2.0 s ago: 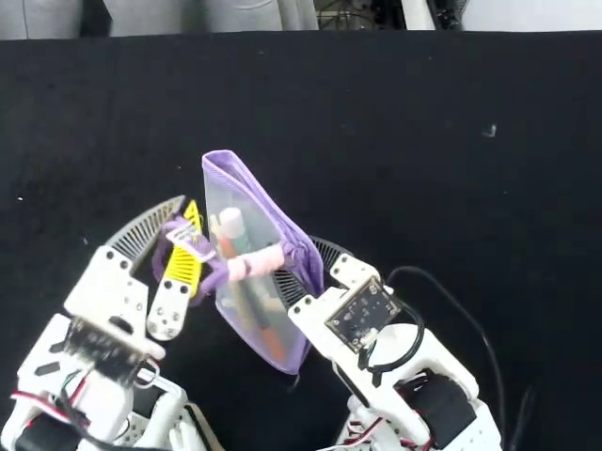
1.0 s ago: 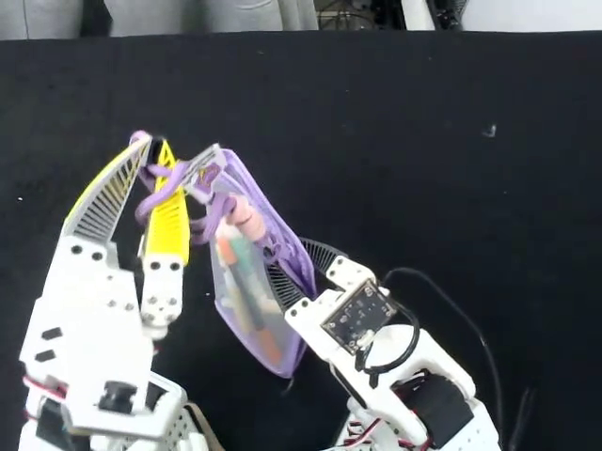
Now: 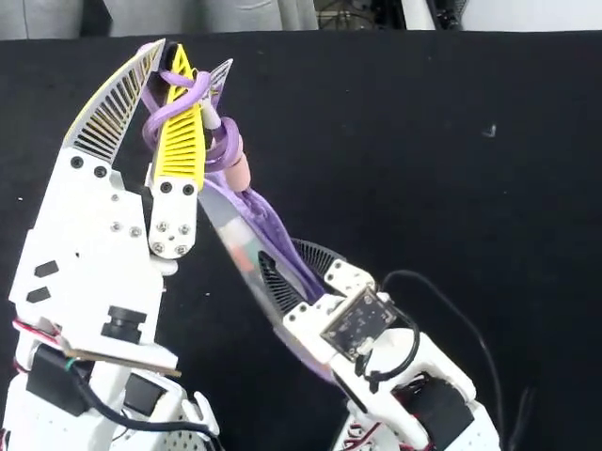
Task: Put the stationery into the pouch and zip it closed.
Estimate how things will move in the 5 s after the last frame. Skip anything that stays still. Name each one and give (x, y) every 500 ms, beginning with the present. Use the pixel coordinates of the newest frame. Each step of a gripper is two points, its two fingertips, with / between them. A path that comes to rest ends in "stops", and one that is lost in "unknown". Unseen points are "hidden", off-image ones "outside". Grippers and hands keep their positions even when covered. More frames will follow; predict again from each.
purple mesh zipper pouch: (268, 268) (266, 260) (259, 259) (259, 259) (260, 260) (258, 261) (256, 271) (246, 293) (256, 295) (248, 293) (247, 291)
left gripper: (165, 39)/(180, 44) (156, 5)/(172, 5) (83, 35)/(95, 38) (68, 91)/(78, 92) (71, 114)/(80, 114) (60, 110)/(70, 110) (74, 133)/(86, 133) (71, 146)/(85, 146) (71, 147)/(84, 147) (71, 146)/(85, 146) (76, 147)/(89, 147)
right gripper: (260, 251)/(278, 238) (258, 251)/(276, 238) (257, 256)/(270, 243) (257, 258)/(268, 245) (256, 260)/(267, 246) (257, 262)/(267, 249) (252, 264)/(264, 242) (234, 272)/(254, 232) (203, 287)/(229, 227) (182, 310)/(204, 248) (189, 293)/(212, 234)

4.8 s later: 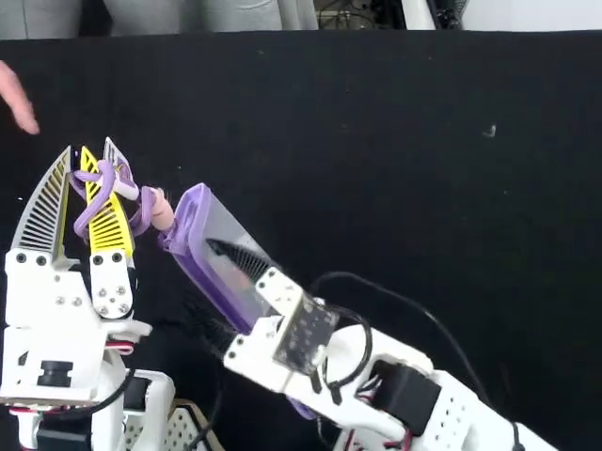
purple mesh zipper pouch: (246, 291) (248, 289) (248, 288) (248, 287) (246, 283) (235, 279) (225, 276) (221, 278) (217, 280) (216, 274) (214, 269)
left gripper: (71, 146)/(84, 146) (84, 148)/(98, 149) (91, 149)/(104, 150) (87, 149)/(100, 149) (43, 139)/(56, 137) (19, 114)/(26, 111) (4, 104)/(6, 101) (22, 153)/(28, 151) (40, 202)/(50, 201) (34, 193)/(45, 191) (28, 183)/(39, 180)
right gripper: (184, 298)/(206, 240) (197, 285)/(220, 225) (201, 277)/(216, 239) (205, 272)/(214, 250) (207, 271)/(217, 250) (207, 271)/(217, 253) (207, 271)/(216, 255) (207, 273)/(216, 258) (208, 275)/(216, 260) (210, 275)/(219, 259) (212, 274)/(221, 258)

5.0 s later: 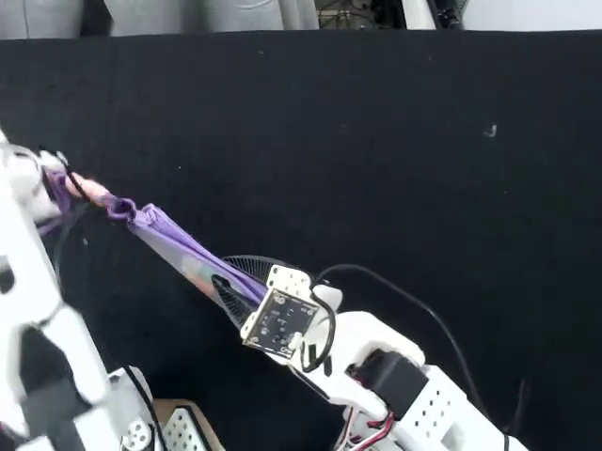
purple mesh zipper pouch: (214, 269) (208, 265) (203, 262) (188, 303) (170, 293) (175, 251) (184, 229) (146, 203) (180, 271) (183, 236) (172, 169)
left gripper: (28, 183)/(39, 180) (16, 177)/(27, 174) (7, 175)/(18, 171) (17, 201)/(29, 197) (16, 163)/(28, 158) (24, 68)/(38, 67) (49, 4)/(66, 10) (12, 32)/(33, 43) (38, 28)/(62, 42) (80, 16)/(101, 28) (120, 4)/(137, 13)
right gripper: (212, 274)/(221, 258) (218, 271)/(226, 258) (223, 265)/(231, 251) (165, 232)/(178, 207) (129, 210)/(147, 179) (153, 203)/(172, 176) (184, 203)/(201, 184) (217, 215)/(232, 197) (230, 213)/(245, 194) (230, 221)/(247, 192) (229, 231)/(248, 192)

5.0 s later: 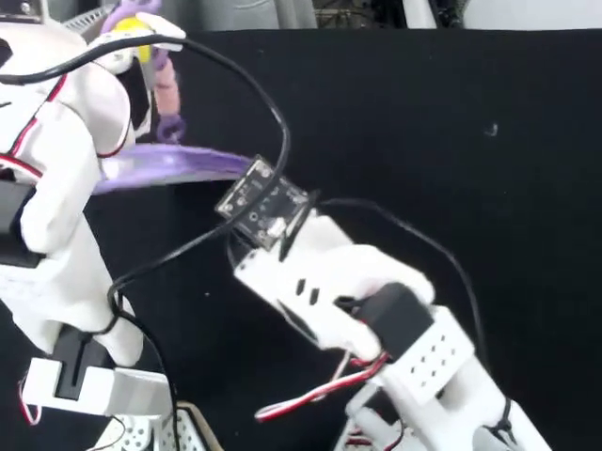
purple mesh zipper pouch: (172, 169) (188, 179) (179, 177) (185, 174) (190, 177) (191, 174) (180, 189) (183, 188) (193, 175) (202, 166) (201, 169)
left gripper: (120, 4)/(137, 13) (132, 21)/(150, 30) (127, 12)/(145, 20) (124, 3)/(141, 11) (134, 2)/(152, 8) (134, 2)/(152, 8) (93, 1)/(117, 4) (88, 2)/(113, 7) (97, 6)/(117, 12) (96, 12)/(117, 18) (87, 27)/(108, 35)
right gripper: (229, 231)/(248, 192) (196, 242)/(214, 211) (172, 254)/(202, 209) (198, 224)/(220, 199) (181, 346)/(199, 256) (139, 294)/(164, 241) (163, 284)/(186, 227) (175, 274)/(201, 221) (159, 300)/(181, 239) (150, 290)/(170, 231) (160, 246)/(186, 198)

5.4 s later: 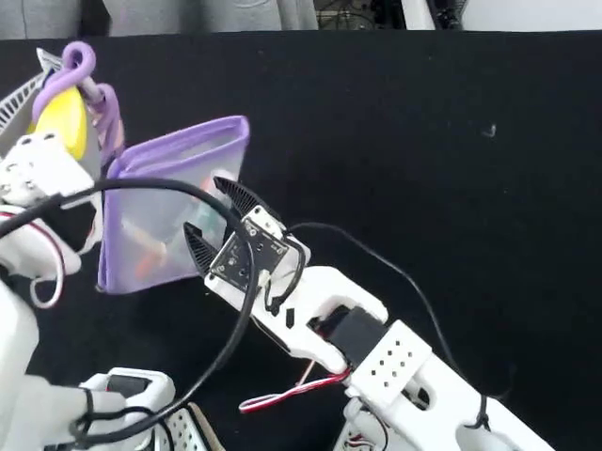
purple mesh zipper pouch: (172, 207) (158, 214) (204, 217) (250, 219) (266, 228) (236, 248) (206, 267) (188, 263) (196, 252) (211, 272) (221, 274)
left gripper: (50, 69)/(73, 82) (96, 129)/(122, 146) (146, 144)/(167, 160) (196, 160)/(213, 175) (216, 179)/(231, 193) (192, 202)/(207, 216) (168, 225)/(184, 240) (175, 238)/(192, 254) (214, 232)/(234, 250) (219, 222)/(241, 236) (202, 214)/(222, 225)
right gripper: (184, 223)/(214, 178) (184, 238)/(216, 193) (207, 235)/(238, 189) (229, 232)/(260, 185) (242, 230)/(274, 183) (242, 229)/(274, 182) (241, 229)/(274, 181) (226, 212)/(261, 167) (216, 195)/(251, 153) (234, 226)/(273, 176) (236, 275)/(285, 212)

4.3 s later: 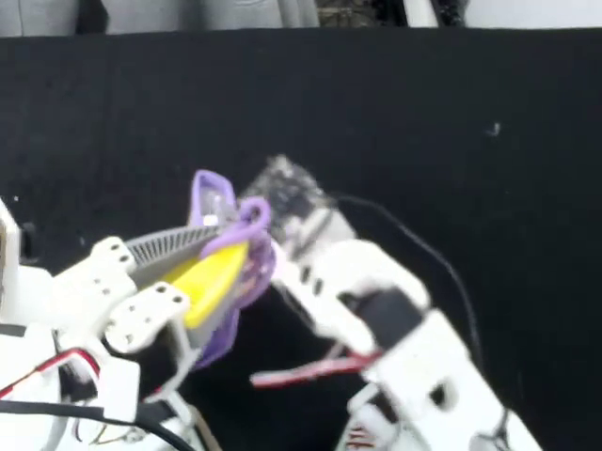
purple mesh zipper pouch: (207, 271) (217, 273) (227, 276) (230, 277) (232, 272) (234, 266) (231, 269) (230, 271) (239, 270) stops
left gripper: (226, 225)/(248, 241) (209, 217)/(230, 230) (192, 209)/(211, 219) (181, 201)/(201, 210) (171, 209)/(191, 218) (157, 220)/(177, 229) (155, 221)/(176, 231) (125, 190)/(147, 197) (92, 134)/(110, 140) (53, 85)/(73, 92) (34, 71)/(56, 81)
right gripper: (233, 207)/(268, 162) (235, 255)/(280, 198) (237, 304)/(292, 234) (227, 340)/(286, 262) (223, 326)/(283, 257) (235, 294)/(291, 241) (235, 279)/(267, 251) (234, 276)/(254, 254) (237, 264)/(255, 247) (230, 258)/(242, 244) (229, 260)/(240, 244)

